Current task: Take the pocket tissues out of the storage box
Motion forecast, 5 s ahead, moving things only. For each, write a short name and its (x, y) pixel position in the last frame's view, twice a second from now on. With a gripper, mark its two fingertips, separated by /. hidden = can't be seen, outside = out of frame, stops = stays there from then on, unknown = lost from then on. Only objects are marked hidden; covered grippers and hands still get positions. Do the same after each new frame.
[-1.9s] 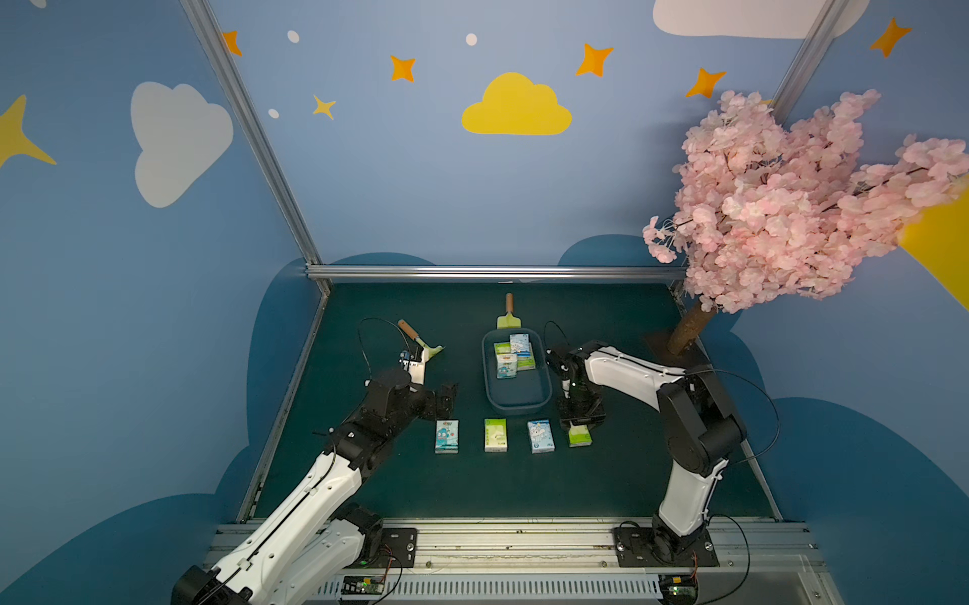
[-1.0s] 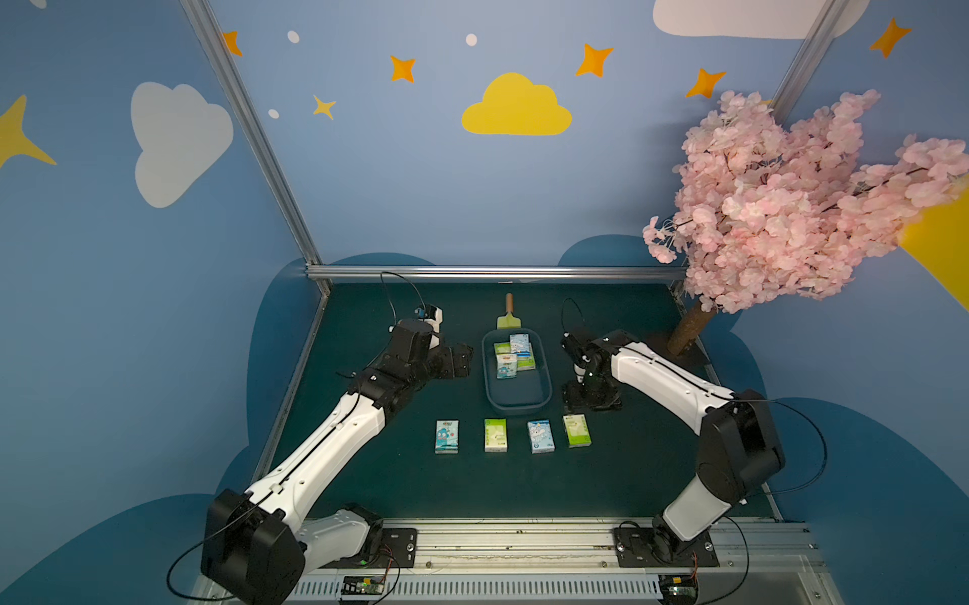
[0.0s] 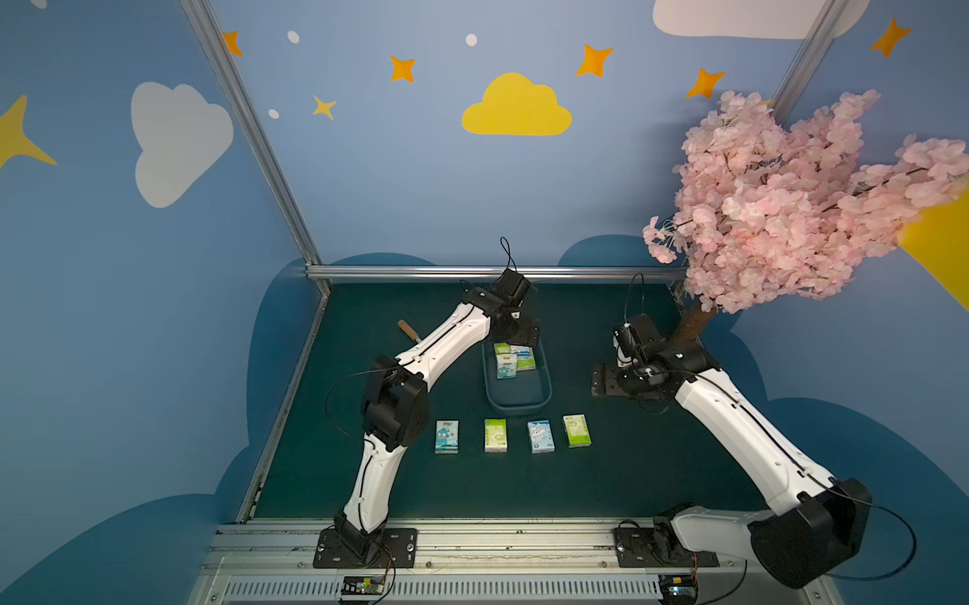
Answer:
blue pocket tissue pack: (521, 346) (521, 346) (521, 346) (521, 345) (516, 331) (506, 326) (476, 358) (446, 390) (436, 431) (440, 473) (445, 481)
robot's left gripper: (500, 335)/(533, 338) (509, 336)/(535, 338) (509, 345)/(530, 346) (512, 347)/(526, 348) (512, 337)/(526, 337) (505, 311)/(521, 311) (470, 334)/(487, 334) (427, 384)/(445, 382) (422, 440)/(438, 438) (437, 469)/(452, 467) (438, 481)/(456, 479)
robot's right gripper: (595, 383)/(635, 386) (610, 389)/(651, 395) (624, 387)/(665, 397) (624, 386)/(666, 395) (621, 383)/(661, 392) (611, 379)/(650, 388) (603, 375)/(639, 385) (597, 370)/(632, 380) stops

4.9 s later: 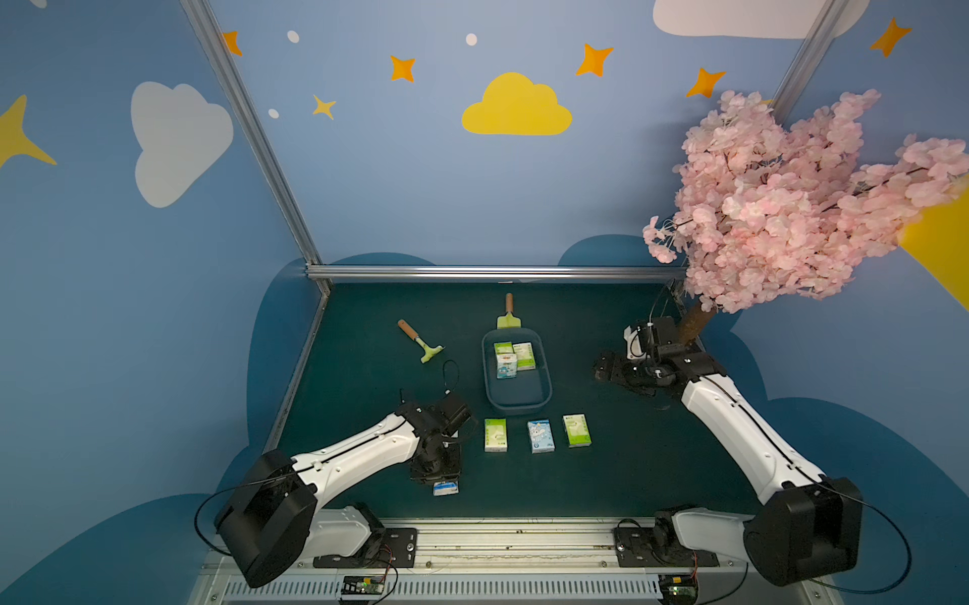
teal pocket tissue pack: (506, 365) (506, 365) (506, 365) (506, 365) (506, 365) (506, 365) (506, 365) (507, 365) (507, 361) (498, 366) (486, 404)
robot's left gripper: (439, 480)/(456, 478) (432, 482)/(459, 479) (427, 441)/(464, 437) (443, 381)/(480, 374) (477, 349)/(510, 348) (495, 347)/(525, 350) (496, 353)/(524, 355) (498, 356)/(520, 358) (501, 357)/(515, 359) (498, 337)/(514, 338) (470, 404)/(487, 404)
robot's right gripper: (593, 368)/(627, 379) (596, 367)/(630, 378) (598, 368)/(632, 380) (603, 368)/(637, 380) (610, 368)/(645, 381) (618, 371)/(653, 385) (625, 374)/(660, 390) (631, 373)/(665, 390) (632, 373)/(666, 390) (630, 374)/(664, 392) (628, 384)/(661, 401)

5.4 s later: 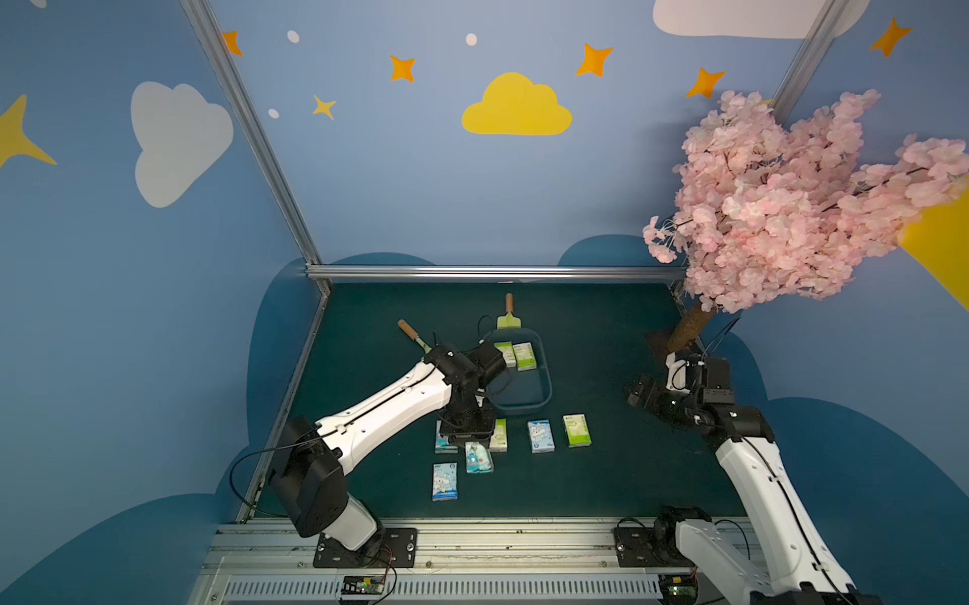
teal pocket tissue pack: (478, 455) (493, 476) stops
robot's left gripper: (471, 446)/(487, 446) (488, 469)/(505, 470) (490, 473)/(509, 475) (485, 469)/(509, 472) (484, 455)/(513, 458) (469, 410)/(502, 410) (454, 384)/(481, 374) (465, 376)/(483, 365) (477, 376)/(489, 367) stops
robot's right gripper: (626, 387)/(659, 404) (626, 392)/(659, 408) (626, 394)/(659, 409) (625, 394)/(659, 409) (625, 394)/(659, 410) (624, 383)/(657, 397) (591, 373)/(625, 381) (542, 356)/(575, 357) (506, 350)/(532, 349) (495, 355)/(518, 353) (494, 359)/(515, 356)

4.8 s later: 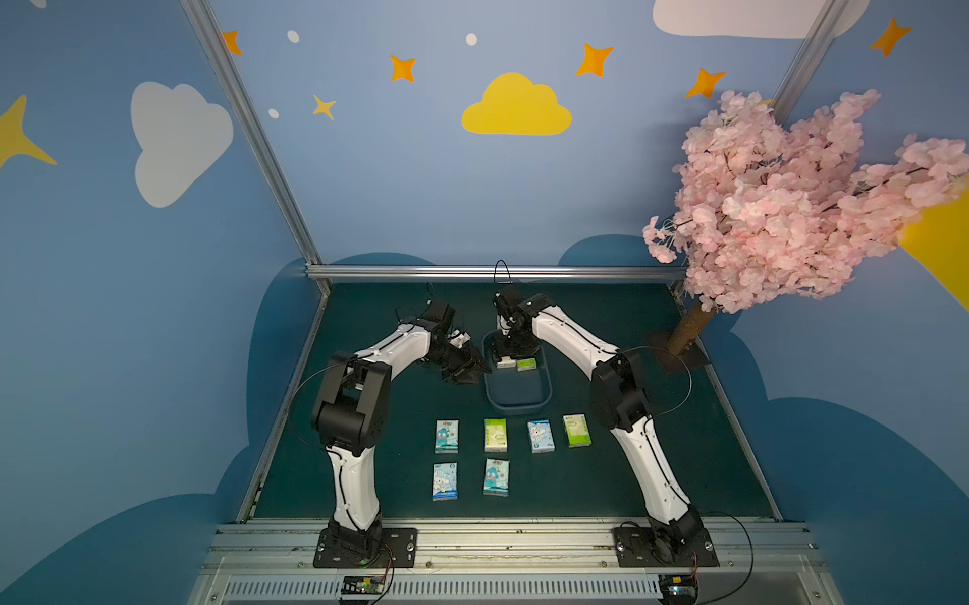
green and white pocket tissue pack: (504, 355) (506, 358) (510, 356) (522, 357) (539, 388) (549, 441) (555, 470) (549, 476) stops
robot's left gripper: (478, 379)/(490, 371) (478, 380)/(490, 371) (471, 376)/(485, 368) (448, 379)/(473, 371) (439, 381)/(469, 379) (434, 379)/(464, 385) stops
robot's right gripper: (494, 360)/(516, 358) (494, 362)/(514, 358) (500, 362)/(516, 358) (512, 353)/(529, 349) (527, 387)/(546, 382) (538, 446)/(559, 443) (544, 477)/(566, 476) (539, 481)/(560, 479) (531, 482)/(555, 480) (527, 476)/(559, 473) (522, 406)/(555, 404)

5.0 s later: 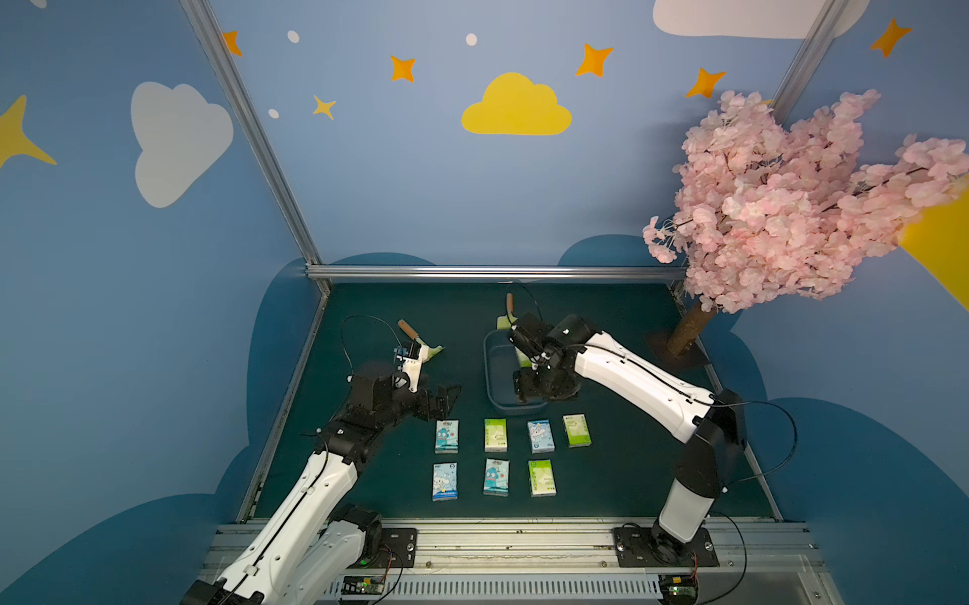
green and white pocket tissue pack: (527, 357) (527, 357) (527, 357) (527, 357) (524, 358) (524, 358) (524, 358) (528, 351) (539, 367) (568, 403) (593, 449)
robot's right gripper: (522, 400)/(555, 398) (511, 365)/(540, 359) (515, 357)/(541, 349) (515, 363)/(540, 353) (511, 365)/(532, 357) (513, 364)/(537, 356) (515, 362)/(533, 356) (517, 354)/(535, 350) (529, 369)/(548, 364) (558, 403)/(580, 398) (583, 453)/(605, 449)

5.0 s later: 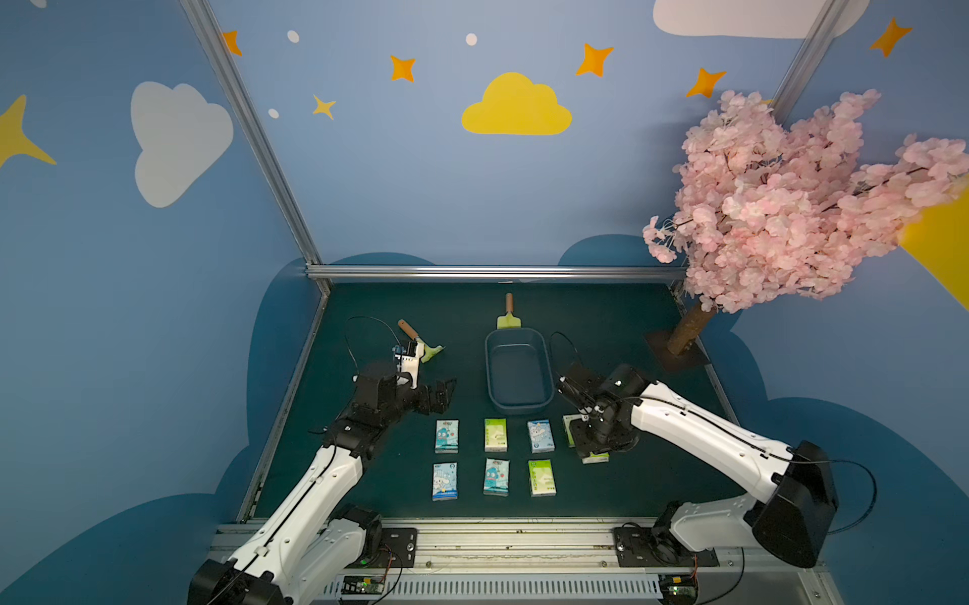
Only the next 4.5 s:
green and white pocket tissue pack: (594, 448) (592, 472) (583, 478) stops
robot's left gripper: (421, 373)/(454, 379) (418, 373)/(452, 379) (417, 373)/(452, 378) (416, 375)/(450, 380) (406, 371)/(442, 373) (376, 370)/(415, 364) (358, 381)/(398, 370) (344, 394)/(383, 378) (338, 406)/(376, 387) (342, 394)/(379, 379)
robot's right gripper: (582, 450)/(604, 445) (580, 474)/(601, 469) (573, 482)/(594, 479) (571, 480)/(600, 476) (579, 435)/(618, 433) (625, 391)/(667, 399) (632, 386)/(670, 394) (624, 371)/(660, 375) (615, 369)/(649, 369) (614, 367)/(648, 366)

